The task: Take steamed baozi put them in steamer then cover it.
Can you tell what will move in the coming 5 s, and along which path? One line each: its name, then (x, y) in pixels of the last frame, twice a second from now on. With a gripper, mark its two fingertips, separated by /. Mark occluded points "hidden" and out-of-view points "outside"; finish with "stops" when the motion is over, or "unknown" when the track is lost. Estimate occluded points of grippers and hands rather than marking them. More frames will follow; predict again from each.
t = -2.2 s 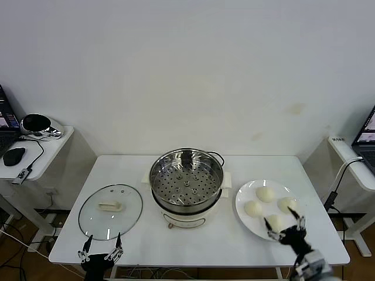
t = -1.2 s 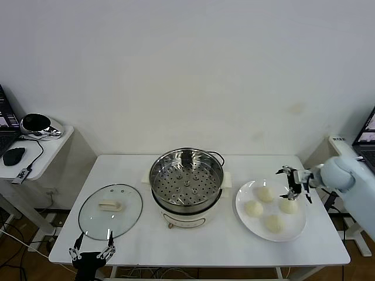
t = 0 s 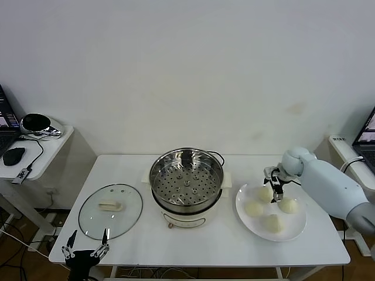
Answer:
white steamed baozi: (265, 194) (266, 188) (268, 182) (242, 170) (209, 156) (191, 160) (186, 164) stops
robot's left gripper: (77, 231)/(106, 230) (76, 230)/(105, 229) (78, 228)/(107, 226) (79, 225)/(107, 224) (73, 223)/(102, 221) (69, 225)/(98, 222) (67, 225)/(97, 223) (67, 225)/(97, 222) (68, 222)/(98, 220) (74, 219)/(103, 218) (72, 220)/(101, 219)
robot's right gripper: (267, 186)/(272, 203) (265, 188)/(269, 201) (268, 175)/(274, 189) (245, 142)/(254, 155) (199, 148)/(212, 158) (181, 159)/(196, 165) (181, 162)/(196, 165) (180, 160)/(200, 165) (200, 131)/(218, 144) (251, 151)/(261, 171) (263, 181)/(271, 202)

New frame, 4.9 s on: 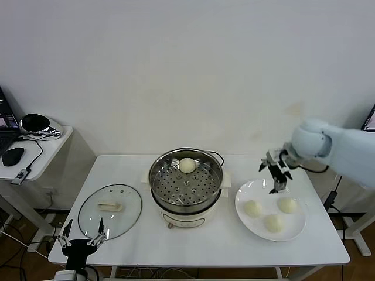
white steamed baozi: (253, 208) (253, 208) (253, 208) (252, 205) (247, 187) (243, 170) (221, 158) (185, 165) (169, 175) (167, 178) (168, 179)
robot's left gripper: (73, 220)/(102, 218) (67, 223)/(97, 221) (69, 224)/(98, 222) (70, 224)/(99, 222) (71, 223)/(100, 221) (75, 218)/(105, 217) (75, 214)/(104, 213) (70, 213)/(100, 212) (69, 213)/(99, 211) (70, 213)/(100, 212) (74, 212)/(103, 211)
robot's right gripper: (263, 177)/(271, 198) (258, 191)/(265, 211) (256, 200)/(262, 219) (254, 201)/(259, 217) (256, 199)/(260, 213) (256, 168)/(259, 182) (218, 150)/(221, 165) (182, 160)/(184, 175) (170, 170)/(170, 184) (173, 167)/(172, 187) (208, 154)/(209, 174)

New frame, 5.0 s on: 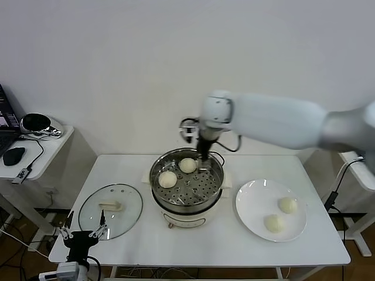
white steamed baozi: (274, 223) (274, 223) (274, 223) (274, 223) (276, 221) (277, 208) (257, 171) (210, 166) (188, 185) (185, 195) (184, 196)
robot's left gripper: (74, 212)/(103, 211) (76, 216)/(105, 215) (74, 218)/(103, 217) (71, 220)/(100, 219) (71, 220)/(100, 219) (71, 219)/(100, 218) (70, 217)/(99, 216) (64, 217)/(94, 215) stops
robot's right gripper: (208, 154)/(209, 174) (261, 170)/(268, 191) (277, 198)/(286, 220) (276, 212)/(284, 233) (273, 216)/(279, 233) (277, 203)/(282, 218) (252, 156)/(259, 172) (197, 160)/(209, 174) (181, 184)/(197, 191) (176, 195)/(196, 200) (184, 173)/(205, 182)

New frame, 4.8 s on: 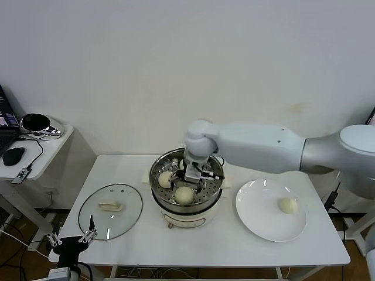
white steamed baozi: (288, 205) (288, 205) (288, 205) (288, 205) (288, 205) (288, 205) (289, 200) (277, 190) (248, 185) (219, 180) (202, 179)
robot's left gripper: (61, 218)/(92, 216) (66, 215)/(96, 213) (71, 212)/(101, 211) (70, 214)/(100, 214) (67, 216)/(96, 215) (66, 218)/(95, 217) (66, 217)/(96, 215) (71, 213)/(100, 213) (74, 212)/(102, 212) (71, 213)/(100, 212) (70, 213)/(100, 212)
robot's right gripper: (176, 187)/(198, 193) (211, 157)/(228, 174) (264, 170)/(273, 192) (286, 190)/(293, 211) (291, 195)/(296, 215) (287, 198)/(291, 214) (290, 199)/(293, 212) (275, 169)/(279, 182) (223, 150)/(226, 164) (201, 165)/(203, 179) (204, 172)/(205, 186)

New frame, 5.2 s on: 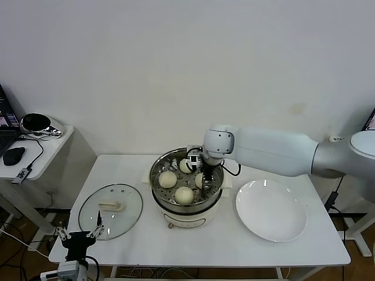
glass lid with cream handle: (110, 212) (110, 212) (110, 212) (110, 212) (110, 212) (110, 212) (110, 212) (110, 212) (110, 212) (101, 206) (91, 200)
robot's left gripper: (70, 213)/(100, 212) (73, 212)/(102, 210) (70, 214)/(99, 212) (74, 214)/(103, 214) (79, 205)/(98, 217) (97, 201)/(100, 216) (104, 191)/(103, 206) (109, 186)/(108, 199) (109, 192)/(109, 198) (105, 194)/(105, 196) (86, 187)/(87, 188)
robot's right gripper: (205, 173)/(205, 189) (208, 161)/(208, 182) (209, 142)/(201, 164) (232, 136)/(212, 152) (300, 172)/(274, 176) (349, 202)/(318, 198) (366, 212)/(333, 207) (370, 217)/(337, 211) (370, 219)/(336, 212) (365, 216)/(331, 211) (354, 210)/(321, 207)

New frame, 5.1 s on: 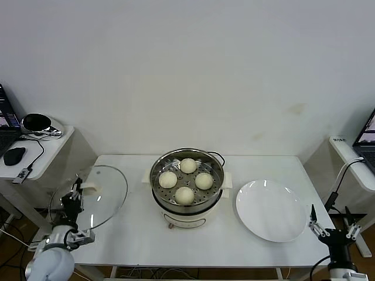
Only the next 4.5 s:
glass lid with cream handle: (88, 198) (116, 176) (148, 172) (173, 171) (183, 173) (186, 176) stops
robot's left gripper: (82, 181)/(83, 183) (102, 158)/(103, 159) (149, 147)/(149, 148) (170, 149)/(170, 151) (181, 151)/(181, 153) (186, 153)/(186, 155) (185, 156)/(185, 158) (186, 155)/(186, 158) (180, 153)/(183, 166) (151, 170)/(170, 185)
robot's right gripper: (351, 210)/(319, 206) (340, 209)/(309, 207) (334, 208)/(304, 206) (330, 209)/(300, 207) (329, 210)/(299, 208) (327, 211)/(297, 209) (326, 211)/(296, 209) (324, 211)/(295, 210) (323, 211)/(293, 210) (313, 212)/(285, 212)

